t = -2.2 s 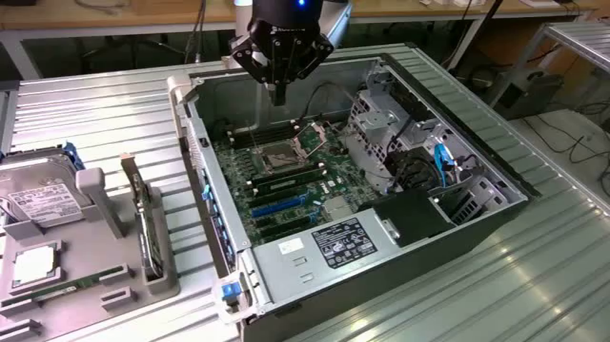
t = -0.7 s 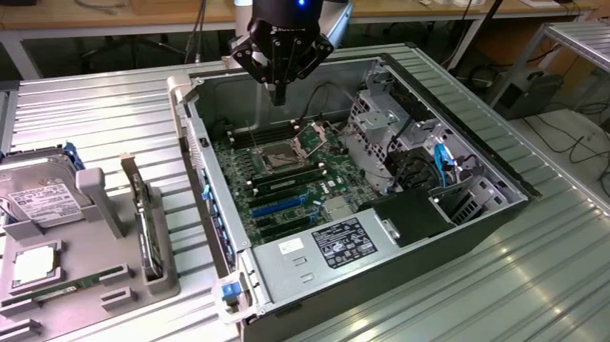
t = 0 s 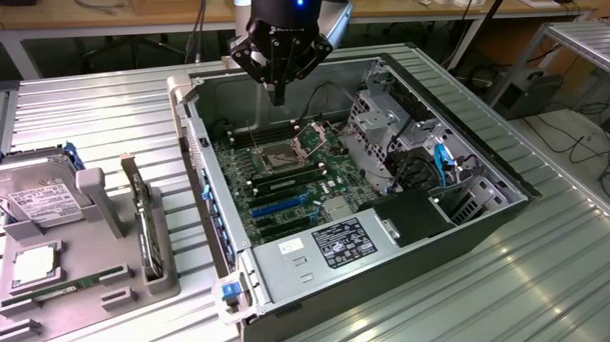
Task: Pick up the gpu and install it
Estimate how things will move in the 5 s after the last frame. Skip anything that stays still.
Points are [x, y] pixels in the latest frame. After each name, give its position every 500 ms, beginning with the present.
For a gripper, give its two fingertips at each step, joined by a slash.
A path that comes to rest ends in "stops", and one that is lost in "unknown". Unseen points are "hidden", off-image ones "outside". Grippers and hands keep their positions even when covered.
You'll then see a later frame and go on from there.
gripper: [277, 102]/[276, 102] [260, 107]/[260, 107] [240, 114]/[239, 114] [218, 120]/[218, 121] [195, 128]/[194, 128] [172, 135]/[171, 135] [151, 143]/[151, 143] [131, 152]/[131, 152] [119, 160]/[119, 160] [114, 167]/[114, 167] [115, 169]/[114, 169]

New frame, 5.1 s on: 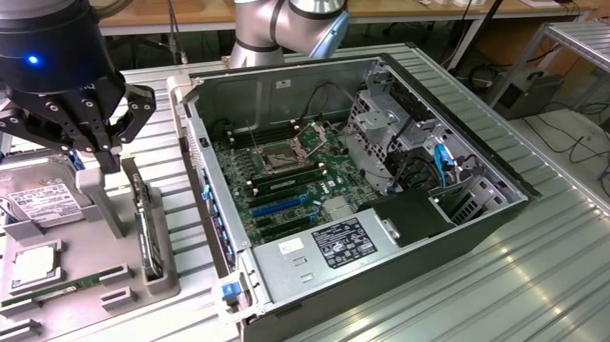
gripper: [115, 169]/[114, 169] [115, 169]/[114, 169] [115, 169]/[114, 169] [118, 169]/[110, 170] [129, 168]/[103, 173] [133, 180]/[107, 185] [135, 188]/[110, 193] [138, 195]/[113, 200] [140, 202]/[116, 207] [143, 206]/[119, 211] [149, 211]/[126, 216]

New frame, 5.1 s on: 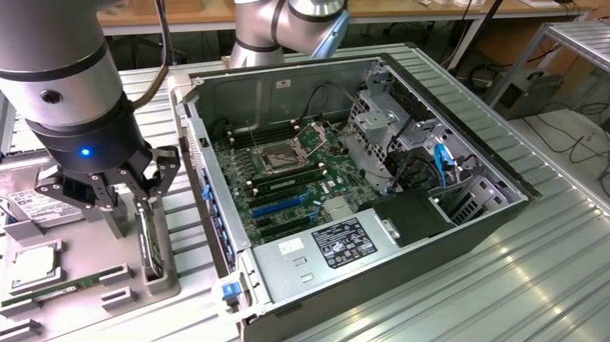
gripper: [150, 212]/[127, 217] [152, 216]/[130, 221] [154, 219]/[132, 224] [155, 220]/[133, 225] [155, 223]/[134, 228] [155, 226]/[135, 231] stops

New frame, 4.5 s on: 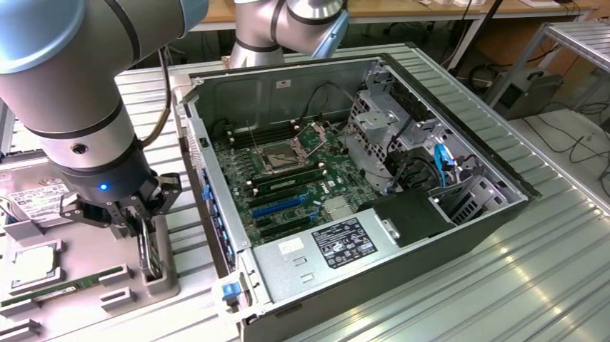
graphics card: [144, 228] [145, 228] [145, 227] [144, 225] [140, 219] [136, 213] [131, 207] [126, 197] [121, 185] [119, 172] [130, 160]
gripper: [151, 229]/[139, 232] [151, 228]/[139, 232] [151, 228]/[139, 232] [151, 227]/[138, 231] [149, 223]/[136, 227] [146, 216]/[133, 220] [141, 206]/[127, 210] [136, 194]/[121, 198] [130, 180]/[114, 184] [128, 166]/[111, 170] [136, 153]/[118, 157]

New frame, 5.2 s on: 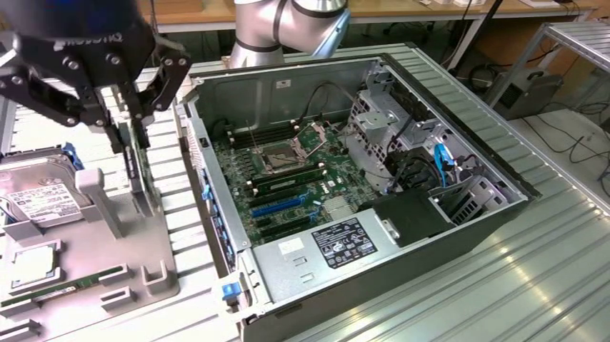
graphics card: [134, 155] [149, 139] [168, 126] [202, 120] [225, 124] [246, 126] [264, 127] [282, 127] [300, 127] [315, 127] [318, 127]
gripper: [140, 148]/[122, 152] [155, 130]/[136, 134] [179, 119]/[160, 123] [204, 115]/[187, 118] [228, 114]/[212, 117] [250, 117]/[235, 120] [269, 119]/[255, 122] [289, 119]/[275, 122] [307, 118]/[295, 121] [325, 119]/[314, 121] [332, 120]/[321, 122]

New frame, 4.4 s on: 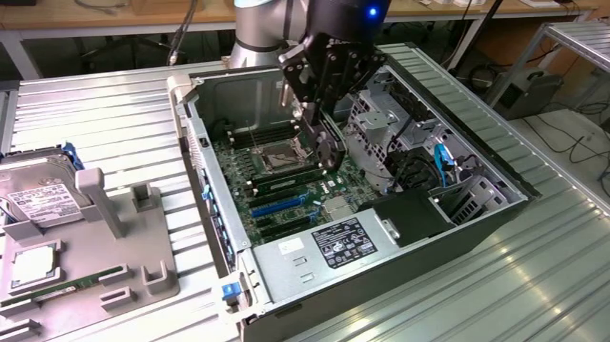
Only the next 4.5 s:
gripper: [322, 119]/[311, 121] [332, 120]/[321, 122] [332, 120]/[321, 122] [332, 120]/[321, 122] [332, 120]/[322, 122] [333, 120]/[323, 122] [332, 119]/[323, 123] stops

